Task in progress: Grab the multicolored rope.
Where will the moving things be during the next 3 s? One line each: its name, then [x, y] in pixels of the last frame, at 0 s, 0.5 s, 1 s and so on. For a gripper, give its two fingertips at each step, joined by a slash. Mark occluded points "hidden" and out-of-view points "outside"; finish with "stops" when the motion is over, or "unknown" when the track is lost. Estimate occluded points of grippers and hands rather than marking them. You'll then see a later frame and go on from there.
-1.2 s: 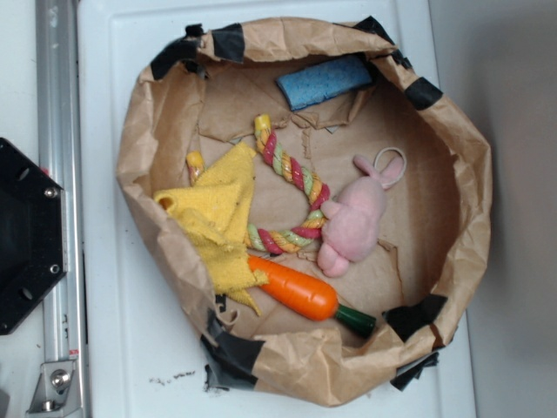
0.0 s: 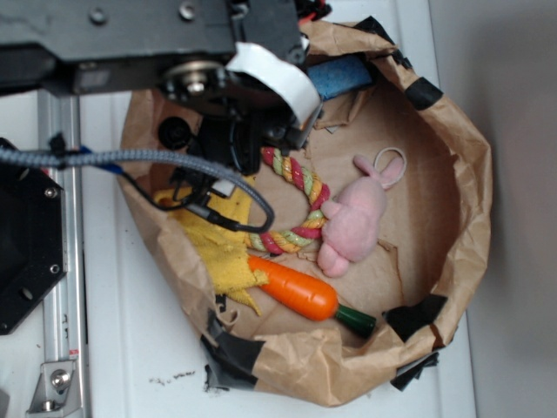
multicolored rope: [275, 192] [275, 192] [275, 192] [286, 190] [304, 186] [322, 183] [332, 181]
yellow cloth: [218, 223] [218, 223] [218, 223] [220, 225] [224, 227] [227, 230] [230, 232]
black robot gripper: [233, 172]/[280, 132] [248, 176]/[295, 137] [272, 189]/[318, 153] [298, 198]/[337, 167] [315, 193]/[348, 167] [332, 189]/[359, 167] [343, 186]/[366, 167]

